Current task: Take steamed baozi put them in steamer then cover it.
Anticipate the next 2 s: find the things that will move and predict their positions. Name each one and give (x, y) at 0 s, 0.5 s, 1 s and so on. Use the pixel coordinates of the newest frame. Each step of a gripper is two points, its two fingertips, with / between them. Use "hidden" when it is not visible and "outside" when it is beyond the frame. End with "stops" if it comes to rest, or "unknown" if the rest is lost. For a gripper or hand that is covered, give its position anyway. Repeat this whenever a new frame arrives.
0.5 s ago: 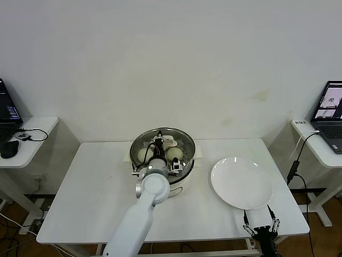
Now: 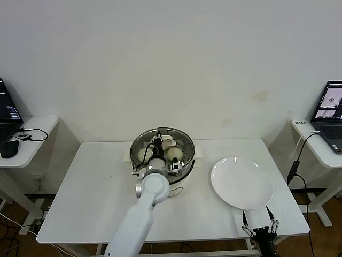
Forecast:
robot's left gripper: (160, 129)/(160, 131) (159, 131)/(159, 133) (159, 131)/(160, 136) (158, 131)/(162, 145) (130, 148)/(144, 162)

